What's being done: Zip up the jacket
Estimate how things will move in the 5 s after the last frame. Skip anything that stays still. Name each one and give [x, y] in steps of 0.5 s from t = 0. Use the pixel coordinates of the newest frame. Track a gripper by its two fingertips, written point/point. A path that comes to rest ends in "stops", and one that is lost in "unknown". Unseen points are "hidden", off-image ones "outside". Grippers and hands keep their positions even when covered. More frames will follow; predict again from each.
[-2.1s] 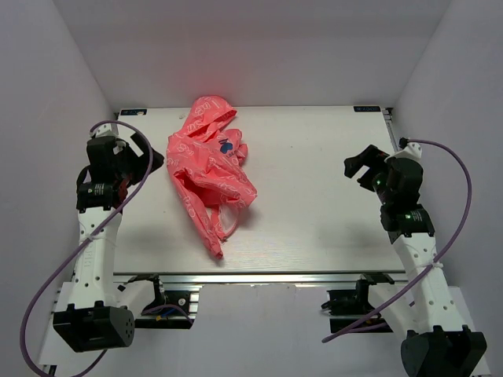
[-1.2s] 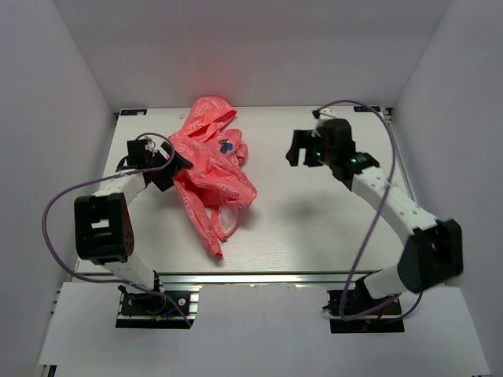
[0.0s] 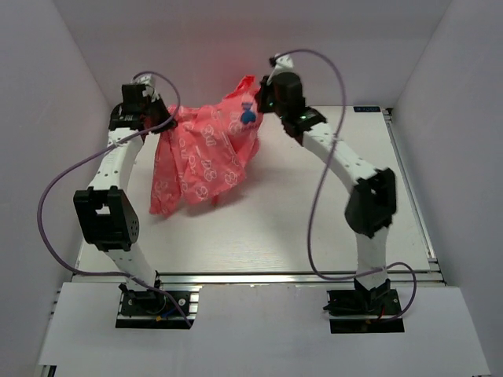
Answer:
pink patterned jacket: [204, 148] [274, 138] [261, 201] [260, 202] [264, 183] [264, 155] stops
robot's left gripper: [177, 123]/[177, 123] [210, 90]/[210, 90] [213, 176]/[234, 172] [203, 207]/[225, 201] [215, 192]/[236, 186] [205, 184]/[226, 177] [197, 188]/[219, 181] [196, 194]/[218, 187] [199, 193]/[221, 186] [203, 195]/[225, 189] [203, 196]/[225, 190]
robot's right gripper: [258, 96]/[258, 96] [352, 66]/[352, 66] [299, 183]/[322, 182] [302, 213]/[324, 217] [303, 185]/[315, 188] [305, 149]/[326, 152] [263, 197]/[280, 196] [279, 195]/[279, 195] [301, 195]/[301, 195] [284, 215]/[285, 214] [272, 207]/[282, 206]

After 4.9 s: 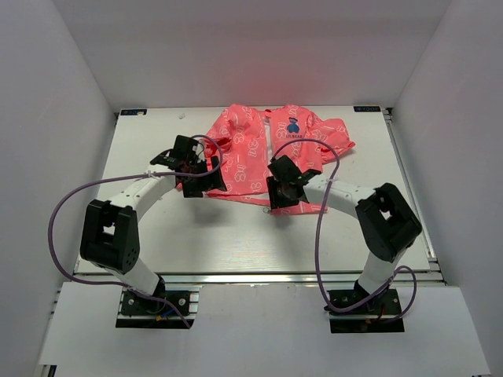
robot's left gripper: [203, 195]/[225, 189] [203, 196]/[226, 190] [233, 189]/[254, 188] [266, 182]/[277, 180] [280, 186]/[281, 185] [284, 189]/[284, 189] [286, 188]/[286, 188] [288, 187]/[288, 187] [287, 186]/[287, 186] [274, 195]/[288, 187] [244, 184]/[267, 183]
robot's right gripper: [272, 206]/[282, 205] [276, 204]/[276, 204] [280, 194]/[280, 194] [278, 196]/[278, 196] [279, 192]/[279, 192] [277, 197]/[285, 198] [276, 198]/[285, 199] [275, 197]/[280, 197] [277, 198]/[279, 198] [281, 201]/[281, 201] [289, 203]/[289, 203]

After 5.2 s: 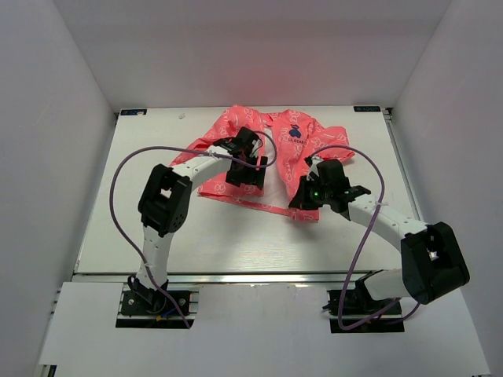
pink patterned jacket: [263, 159] [263, 159] [263, 159] [263, 159] [263, 160] [263, 160] [263, 162] [263, 169] [263, 175] stops
robot's left gripper: [240, 186]/[261, 188] [242, 189]/[262, 194] [243, 188]/[261, 191] [246, 188]/[266, 191] [253, 188]/[260, 190] [251, 186]/[251, 186] [253, 181]/[253, 181] [266, 182]/[266, 182] [272, 177]/[272, 177] stops
robot's right gripper: [290, 204]/[290, 204] [291, 205]/[291, 205] [292, 206]/[292, 206] [293, 209]/[293, 209] [295, 211]/[295, 211] [304, 212]/[304, 212] [302, 212]/[302, 212] [282, 194]/[282, 194] [274, 188]/[274, 188] [278, 187]/[278, 187] [278, 184]/[278, 184]

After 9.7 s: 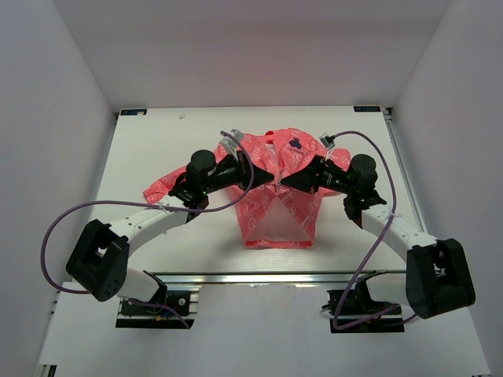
robot's left gripper: [274, 176]/[274, 176] [273, 180]/[273, 180] [272, 186]/[272, 186] [272, 190]/[272, 190] [275, 189]/[279, 193] [278, 188]/[279, 188] [278, 188]/[278, 188] [275, 188]/[275, 188] [277, 194]/[277, 194] stops
robot's right gripper: [281, 180]/[281, 180] [280, 180]/[280, 180] [279, 181]/[279, 181] [280, 183]/[280, 183] [281, 181]/[281, 181] [281, 181]/[281, 181] [281, 179]/[281, 179] [279, 178]/[279, 178] [280, 183]/[289, 180] [284, 204]/[294, 202] [271, 208]/[279, 206]

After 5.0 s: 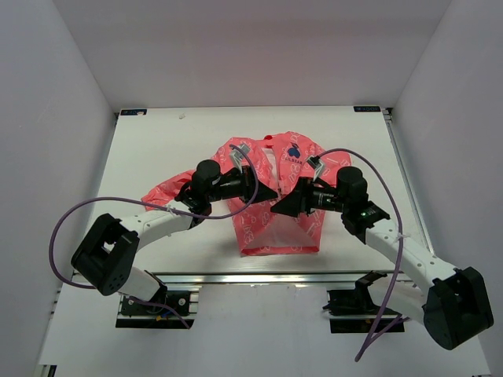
robot's left gripper: [277, 194]/[277, 194] [278, 194]/[278, 194] [278, 193]/[278, 193] [277, 196]/[277, 196] [277, 198]/[277, 198] [277, 199]/[277, 199] [275, 202]/[275, 202] [267, 216]/[267, 217] [259, 242]/[259, 242] [255, 236]/[271, 237] [199, 165]/[222, 159]
robot's right gripper: [271, 208]/[279, 206] [269, 199]/[276, 198] [273, 200]/[275, 200] [276, 202]/[277, 202] [276, 203]/[276, 203] [276, 198]/[276, 198] [273, 189]/[273, 189] [265, 172]/[265, 172] [266, 129]/[266, 129] [255, 120]/[271, 123] [309, 114]/[327, 121]

